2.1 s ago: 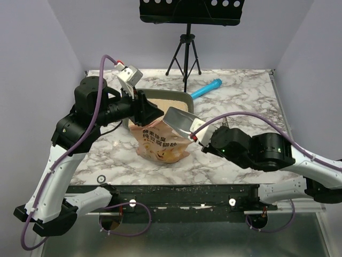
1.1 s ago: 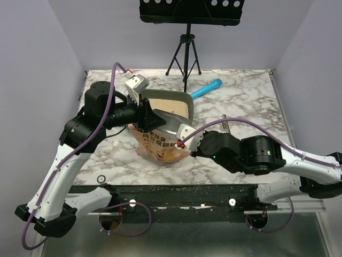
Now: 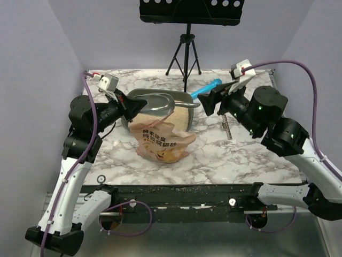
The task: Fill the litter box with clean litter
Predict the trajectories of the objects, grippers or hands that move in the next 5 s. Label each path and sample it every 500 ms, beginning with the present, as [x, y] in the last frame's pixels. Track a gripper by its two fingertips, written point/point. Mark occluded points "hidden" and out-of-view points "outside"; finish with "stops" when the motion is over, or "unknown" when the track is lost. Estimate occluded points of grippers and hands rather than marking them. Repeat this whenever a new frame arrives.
metal scoop: [162, 104] [160, 100] [161, 99] [161, 99] [161, 99] [161, 99] [164, 99] [177, 100] [202, 104] [203, 113] [197, 121]
robot's left gripper: [146, 100]/[146, 100] [145, 95]/[145, 95] [147, 94]/[147, 94] [147, 93]/[147, 93] [147, 94]/[147, 94] [147, 93]/[147, 93] [147, 93]/[147, 94] [154, 105]/[158, 110] [154, 114]/[161, 122] [156, 121]/[159, 124] [152, 132]/[152, 132]
robot's right gripper: [200, 93]/[217, 85] [196, 97]/[203, 91] [191, 103]/[193, 95] [188, 102]/[189, 97] [186, 101]/[187, 96] [185, 100]/[185, 97] [184, 100]/[185, 97] [200, 104]/[202, 102] [223, 111]/[225, 109] [221, 118]/[224, 116] [214, 125]/[217, 123]

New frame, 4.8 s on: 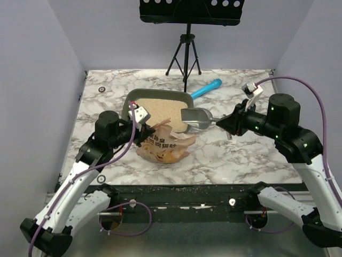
metal scoop: [201, 118] [192, 126] [188, 133] [184, 138] [181, 141] [178, 141] [175, 140] [162, 142] [160, 144] [159, 145] [162, 146]
orange cat litter bag: [165, 143] [163, 145] [164, 147] [164, 149] [165, 150] [165, 150] [163, 146] [147, 145] [150, 147] [153, 150] [153, 152]
robot's left gripper: [155, 129]/[155, 129] [151, 134]/[151, 134] [152, 137]/[152, 137] [153, 141]/[153, 141] [155, 143]/[155, 143] [156, 145]/[156, 145] [150, 134]/[150, 134] [134, 123]/[134, 123] [138, 130]/[138, 130] [149, 136]/[149, 136] [159, 143]/[159, 143]
robot's right gripper: [217, 122]/[220, 120] [209, 128]/[211, 125] [204, 134]/[205, 130] [196, 142]/[197, 138] [184, 139]/[186, 136] [185, 137]/[187, 135] [181, 139]/[183, 138] [163, 142]/[165, 142] [159, 144]/[161, 144] [170, 140]/[171, 141] [179, 142]/[180, 142]

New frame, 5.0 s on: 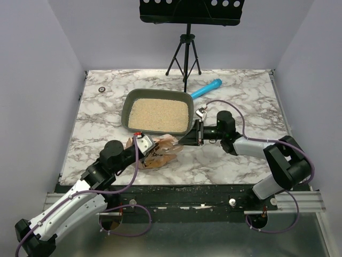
metal scoop: [162, 146] [169, 145] [175, 145] [179, 148] [181, 150] [184, 151] [186, 149] [186, 142] [186, 135] [186, 109] [186, 98]
robot's left gripper: [159, 143]/[159, 143] [161, 144]/[161, 144] [162, 146]/[162, 146] [163, 147]/[163, 147] [162, 147]/[162, 147] [161, 147]/[161, 147] [154, 142]/[154, 142] [146, 138]/[146, 138] stops
robot's right gripper: [179, 142]/[180, 142] [187, 141]/[187, 142] [194, 139]/[195, 140] [199, 146]/[199, 147] [200, 150]/[200, 151] [204, 151]/[204, 152] [206, 150]/[206, 151] [209, 144]/[208, 144] [208, 137]/[208, 138] [207, 112]/[207, 114] [200, 97]/[201, 99]

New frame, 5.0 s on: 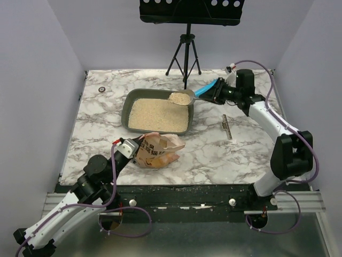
metal scoop: [186, 97] [189, 103] [192, 108] [188, 120] [180, 134] [173, 140] [168, 143] [162, 148] [157, 149] [156, 147] [164, 146]
robot's right gripper: [199, 97]/[201, 98] [191, 94]/[194, 94] [197, 98]/[201, 97] [200, 122]/[203, 120] [190, 132]/[192, 130] [180, 137]/[182, 135] [172, 139]/[175, 137] [169, 146]/[171, 146] [167, 148]/[168, 149] [169, 143]/[170, 144] [183, 144]/[183, 145]

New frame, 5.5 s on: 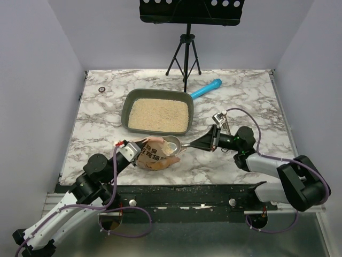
metal scoop: [173, 146] [178, 147] [183, 148] [185, 147] [186, 146] [186, 142] [186, 131] [181, 112] [179, 108] [185, 101] [189, 100]
robot's left gripper: [148, 140]/[148, 140] [155, 142]/[155, 142] [158, 143]/[158, 143] [156, 143]/[156, 143] [149, 142]/[149, 142] [145, 140]/[145, 140] [143, 139]/[143, 139] [144, 139]/[144, 139] [143, 138]/[143, 138] stops
robot's right gripper: [191, 143]/[191, 143] [196, 143]/[196, 144] [202, 146]/[203, 147] [206, 147]/[206, 148] [207, 146]/[207, 147] [208, 141]/[208, 143] [208, 132]/[208, 134] [203, 112]/[203, 114] [197, 106]/[198, 108] [196, 96]/[199, 97] [190, 96]/[193, 96]

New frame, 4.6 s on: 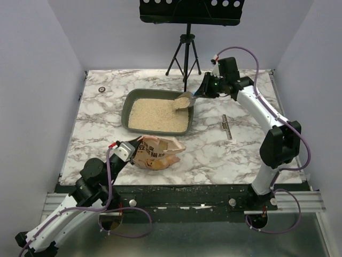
metal scoop: [185, 100] [190, 100] [198, 109] [194, 128] [187, 133] [181, 136] [174, 139] [167, 143] [162, 146] [161, 151] [158, 154]
robot's right gripper: [195, 96]/[197, 96] [191, 95]/[195, 94] [214, 104]/[218, 103] [204, 130]/[206, 128] [200, 129]/[202, 126] [190, 137]/[192, 135] [172, 140]/[174, 138] [168, 135]/[171, 134] [166, 146]/[169, 145] [169, 152]/[170, 153] [166, 151]/[166, 152]

